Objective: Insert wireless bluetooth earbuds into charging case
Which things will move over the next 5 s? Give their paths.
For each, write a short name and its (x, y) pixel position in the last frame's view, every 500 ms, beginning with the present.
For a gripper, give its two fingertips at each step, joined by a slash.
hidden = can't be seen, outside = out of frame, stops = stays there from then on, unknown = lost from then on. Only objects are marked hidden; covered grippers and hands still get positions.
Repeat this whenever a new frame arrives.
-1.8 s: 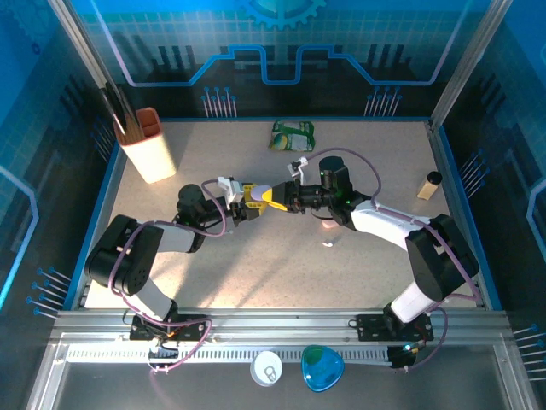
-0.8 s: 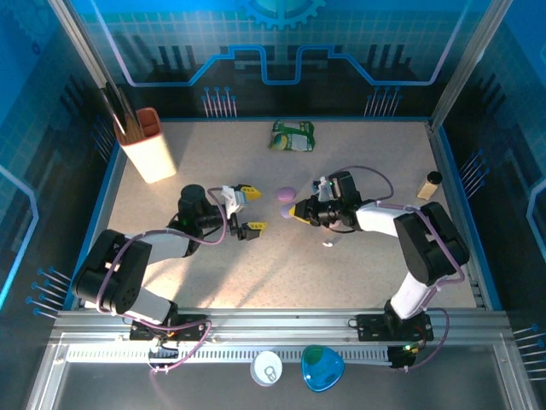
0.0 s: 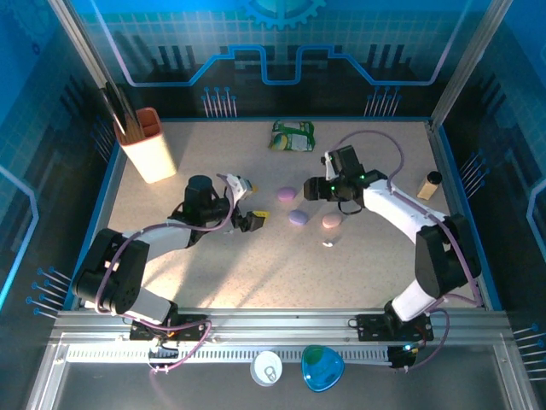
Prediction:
white earbud charging case: hidden (330, 190) (330, 190) (329, 190) hidden hidden hidden hidden hidden (305, 183) (304, 190)
robot's left gripper: (257, 189)/(269, 212) (254, 191)/(267, 215) (250, 191)/(265, 214) (243, 184)/(263, 202) (279, 183)/(298, 200) (300, 178)/(313, 188) (308, 176)/(316, 184) (308, 175)/(318, 184) (311, 179)/(314, 181) (309, 183)/(312, 186) (306, 192)/(307, 195)
robot's right gripper: (312, 189)/(332, 190) (322, 186)/(343, 181) (324, 190)/(341, 184) (327, 189)/(339, 185) (321, 171)/(333, 174) (312, 164)/(320, 167) (309, 167)/(316, 170) (307, 172)/(314, 175) (309, 172)/(316, 176) (311, 172)/(323, 172) (320, 179)/(327, 172)

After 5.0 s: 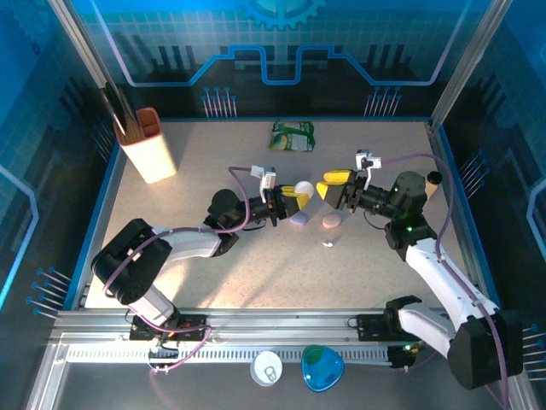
white earbud charging case: (304, 190) (304, 193) (304, 191) (302, 193) (303, 199) (297, 207) (294, 211) (293, 209) (289, 209) (287, 206) (287, 206)
robot's left gripper: (306, 192)/(307, 195) (306, 195)/(307, 198) (307, 193)/(308, 196) (305, 187)/(307, 201) (286, 190)/(292, 209) (294, 209)/(295, 224) (297, 215)/(297, 219) (297, 215)/(297, 219) (291, 213)/(291, 218) (289, 207)/(290, 212) (289, 208)/(290, 213)
robot's right gripper: (320, 179)/(327, 172) (314, 184)/(317, 178) (311, 187)/(311, 183) (310, 187)/(311, 185) (314, 192)/(316, 190) (302, 204)/(304, 201) (299, 208)/(300, 203) (303, 190)/(312, 179) (333, 183)/(348, 184) (333, 238)/(343, 245) (329, 242)/(337, 248)

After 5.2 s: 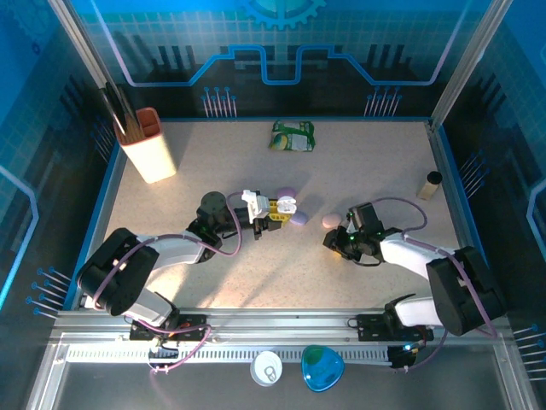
white wireless earbud: hidden (325, 244) (325, 244) (324, 243) (324, 243) (319, 223) (306, 208) (294, 208) (291, 208) hidden hidden
robot's right gripper: (328, 241)/(335, 246) (327, 240)/(334, 244) (328, 234)/(334, 238) (327, 235)/(333, 238) (328, 236)/(332, 237) (328, 209)/(333, 209) (310, 197)/(314, 194) (296, 198)/(299, 195) (294, 200)/(298, 197) (290, 208)/(296, 201) (296, 194)/(310, 184)

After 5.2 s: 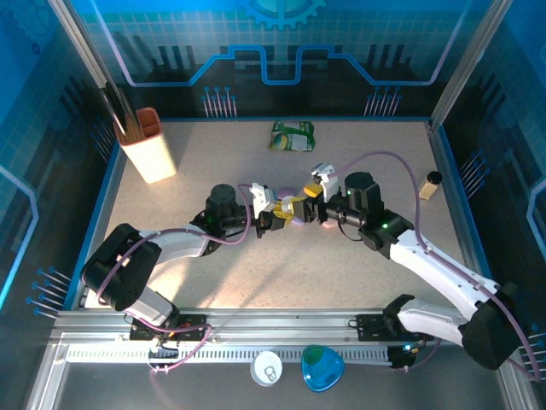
white earbud charging case: (288, 206) (289, 206) (289, 205) (271, 189) (248, 170) (245, 169) (241, 167) (241, 167) (241, 167) (243, 168) (248, 170)
robot's left gripper: (292, 210)/(293, 214) (292, 210)/(293, 214) (292, 210)/(293, 214) (280, 200)/(282, 204) (253, 173)/(256, 177) (244, 171)/(248, 175) (244, 170)/(248, 174) (245, 170)/(248, 174) (245, 170)/(248, 174) (246, 171)/(250, 175) (252, 174)/(255, 178)
robot's right gripper: (294, 196)/(308, 187) (292, 199)/(306, 191) (295, 197)/(309, 190) (299, 190)/(313, 185) (274, 200)/(287, 199) (227, 212)/(237, 209) (219, 225)/(228, 221) (224, 232)/(229, 227) (231, 232)/(234, 230) (276, 239)/(279, 237) (319, 248)/(324, 247)

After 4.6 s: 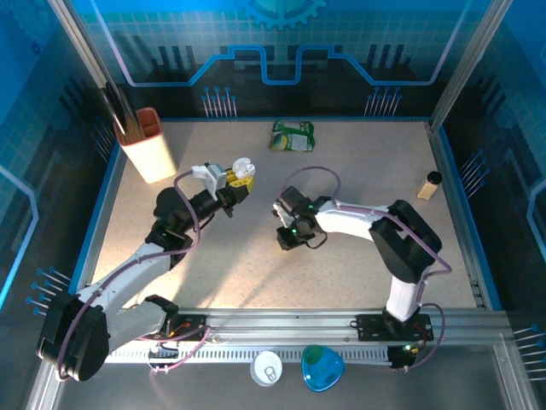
white earbud charging case: (243, 168) (249, 171) (250, 171) (250, 172) (250, 172) (250, 173) (249, 173) (248, 174) (253, 179) (260, 184) (267, 190)
white wireless earbud: (247, 170) (252, 172) (253, 173) (253, 173) (253, 174) (253, 175) (252, 175) (252, 176) (257, 180) (264, 186) (271, 191)
robot's left gripper: (247, 172)/(251, 176) (252, 175)/(256, 179) (253, 175)/(256, 179) (253, 175)/(256, 179) (253, 176)/(256, 180) (253, 176)/(256, 180) (250, 177)/(254, 181) (250, 177)/(254, 181) (250, 178)/(253, 182) (253, 177)/(256, 181) (269, 193)/(272, 197)
robot's right gripper: (285, 242)/(289, 240) (319, 249)/(327, 248) (303, 255)/(317, 254) (300, 245)/(315, 243) (305, 250)/(316, 246) (304, 252)/(313, 245) (310, 255)/(317, 246) (313, 254)/(317, 248) (312, 249)/(316, 245) (318, 222)/(324, 219) (306, 197)/(312, 195)

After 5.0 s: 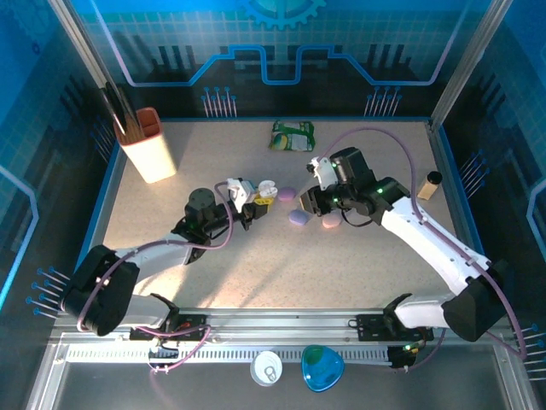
white earbud charging case: (267, 190) (270, 193) (274, 197) (274, 197) (274, 198) (276, 200) (278, 205) (278, 206) (282, 216) (283, 220) (291, 215)
white wireless earbud: (271, 191) hidden hidden hidden hidden (281, 203) (282, 207) hidden hidden hidden hidden
robot's left gripper: (269, 193)/(272, 197) (278, 200)/(280, 205) (278, 201)/(280, 205) (279, 202)/(281, 206) (278, 203)/(280, 207) (278, 203)/(280, 208) (279, 208)/(281, 212) (278, 209)/(280, 213) (285, 219)/(285, 223) (285, 225)/(285, 230) (286, 213)/(286, 237)
robot's right gripper: (306, 197)/(311, 195) (282, 193)/(287, 190) (274, 190)/(279, 188) (275, 193)/(280, 190) (272, 197)/(278, 193) (276, 185)/(287, 179) (277, 190)/(284, 187) (283, 200)/(290, 196) (290, 217)/(297, 203) (287, 223)/(289, 214) (290, 220)/(292, 215)

